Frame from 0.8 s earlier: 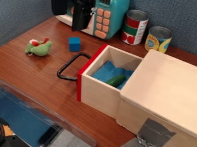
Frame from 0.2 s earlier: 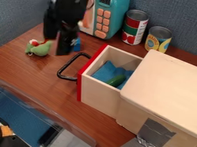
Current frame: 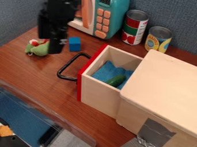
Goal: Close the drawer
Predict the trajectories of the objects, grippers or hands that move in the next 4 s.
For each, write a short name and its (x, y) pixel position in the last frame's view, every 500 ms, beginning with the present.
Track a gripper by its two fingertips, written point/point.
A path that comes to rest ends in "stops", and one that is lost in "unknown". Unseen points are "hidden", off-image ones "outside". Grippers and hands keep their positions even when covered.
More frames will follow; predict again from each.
wooden drawer with red front and black handle: (107, 79) (107, 79) (107, 79) (109, 80) (111, 81) (130, 89) (148, 97) stops
black robot gripper: (54, 53)/(44, 38) (39, 50)/(39, 43) (39, 63)/(40, 58) (44, 72)/(46, 67) (50, 82)/(52, 77) (66, 95)/(68, 90) (80, 104)/(82, 99) (71, 98)/(73, 93) (49, 82)/(51, 78)

